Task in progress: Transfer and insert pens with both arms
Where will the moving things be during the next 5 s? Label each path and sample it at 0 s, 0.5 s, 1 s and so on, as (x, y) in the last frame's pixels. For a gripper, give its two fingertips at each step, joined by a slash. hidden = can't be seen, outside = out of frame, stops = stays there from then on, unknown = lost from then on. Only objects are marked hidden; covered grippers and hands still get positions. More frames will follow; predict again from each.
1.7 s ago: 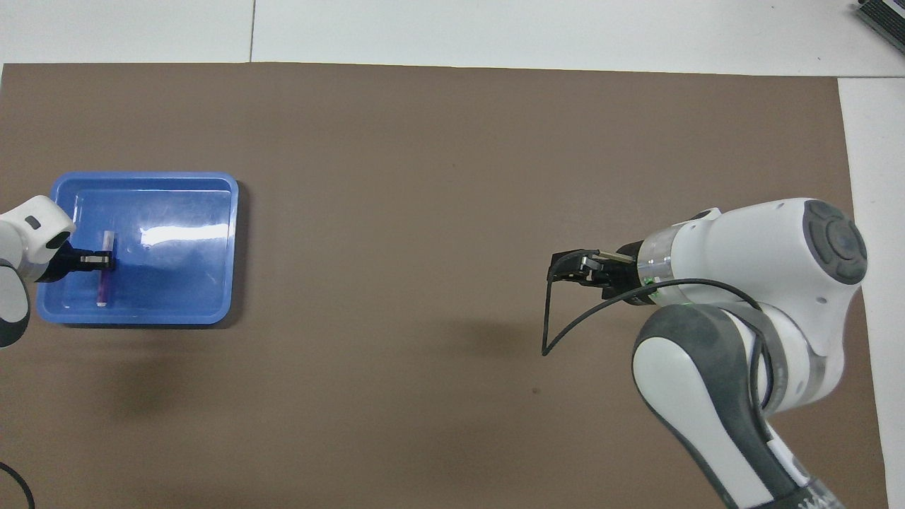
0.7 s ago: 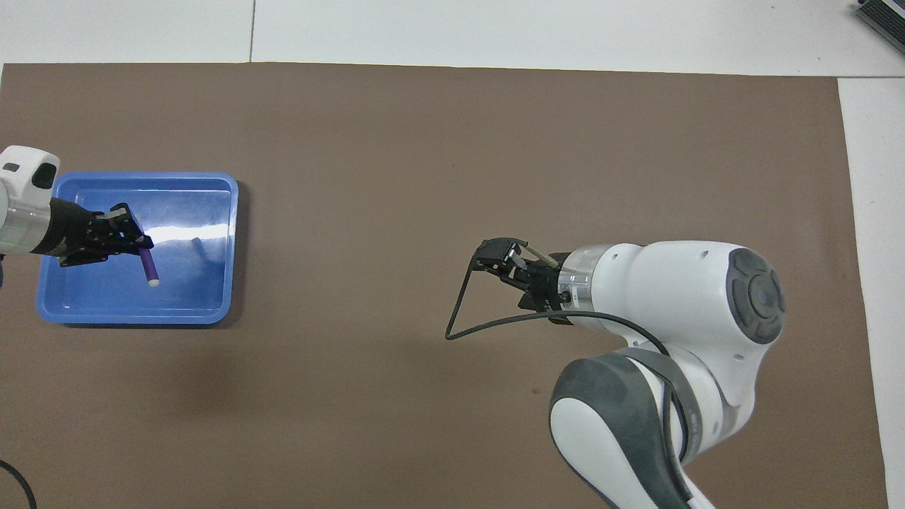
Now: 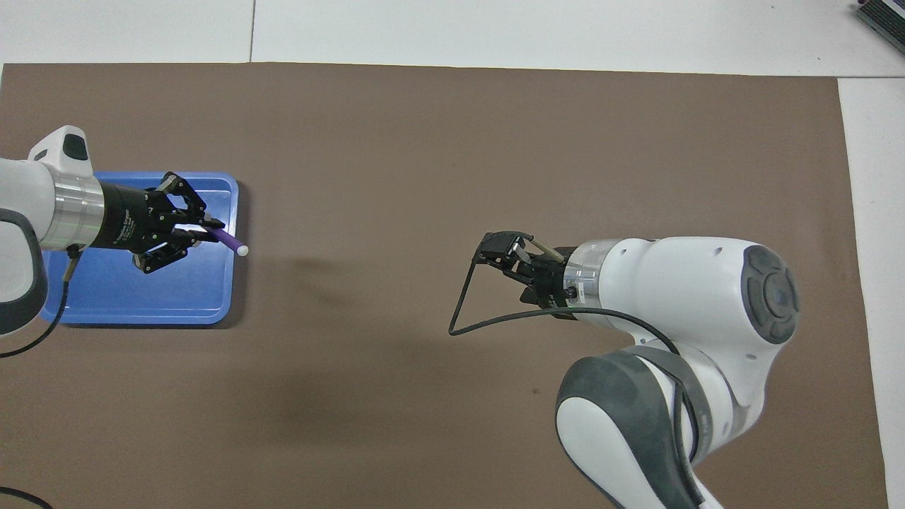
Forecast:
purple pen: (219, 233) (266, 250) (309, 261) (338, 261) (343, 268) (348, 273) (347, 274) (343, 272) (341, 271) (341, 271) (391, 291)
robot's left gripper: (215, 223)/(211, 233) (255, 239)/(253, 251) (303, 249)/(304, 261) (328, 254)/(331, 265) (335, 259)/(338, 271) (341, 266)/(344, 277) (340, 267)/(342, 279) (332, 264)/(335, 275) (332, 264)/(335, 275) (325, 251)/(336, 292) (319, 265)/(321, 306)
robot's right gripper: (521, 294)/(477, 258) (502, 302)/(456, 268) (467, 314)/(421, 279) (426, 319)/(382, 279) (397, 293)/(355, 252) (385, 280)/(349, 245) (381, 272)/(356, 246) (371, 262)/(363, 254) (370, 262)/(363, 253) (371, 260)/(364, 252) (412, 271)/(403, 265)

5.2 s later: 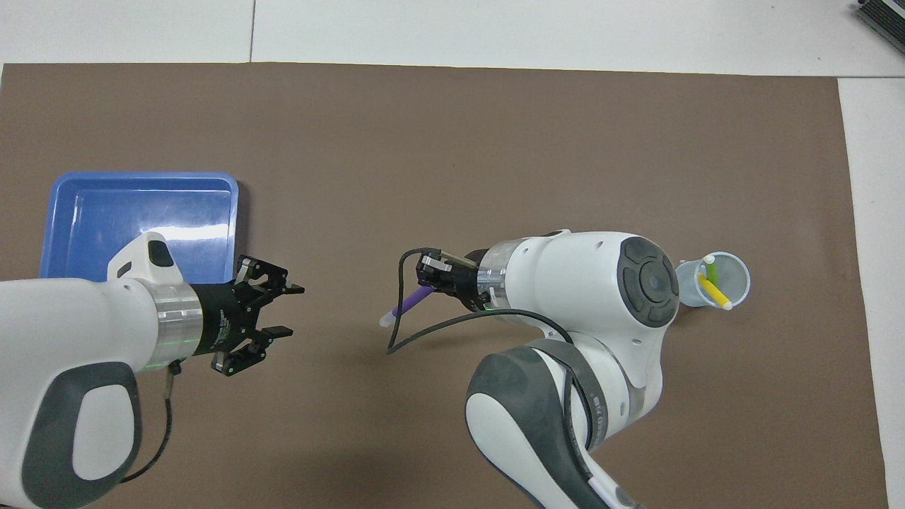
purple pen: (412, 300) (522, 319) (688, 295) hidden hidden hidden hidden hidden (713, 274) stops
robot's left gripper: (294, 288)/(284, 327) (208, 324)/(178, 347) (142, 328)/(94, 340) (106, 294)/(38, 307) (113, 274)/(42, 283) (115, 247)/(38, 254) (107, 241)/(29, 247) stops
robot's right gripper: (433, 285)/(424, 280) (530, 299)/(519, 298) (680, 270)/(670, 276) (717, 250)/(709, 259) (708, 248)/(700, 256) (725, 236)/(691, 271) (755, 244)/(701, 279) (778, 240)/(714, 270) (773, 231)/(711, 258) (764, 231)/(701, 258) (765, 234)/(700, 259)

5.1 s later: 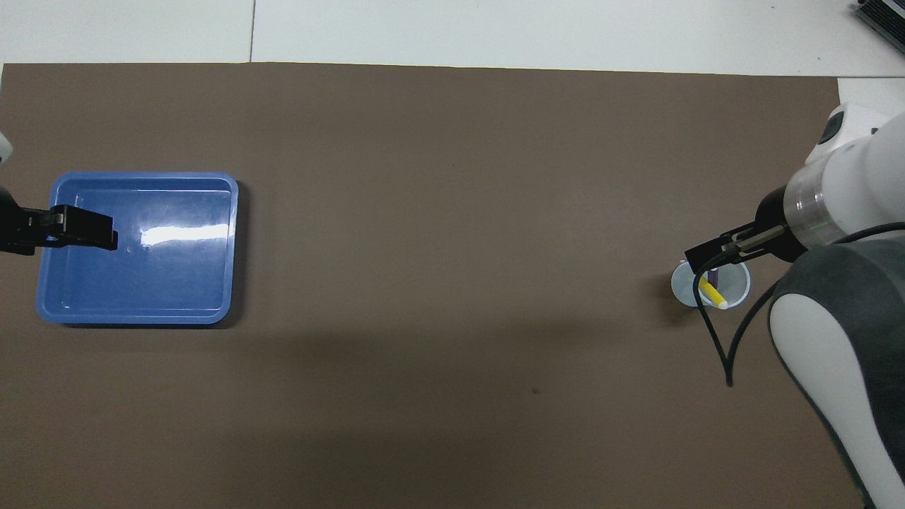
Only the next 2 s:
robot's right gripper: (762, 237)/(695, 261) (762, 243)/(695, 266) (764, 245)/(696, 268) (767, 243)/(699, 265) (796, 231)/(724, 251)

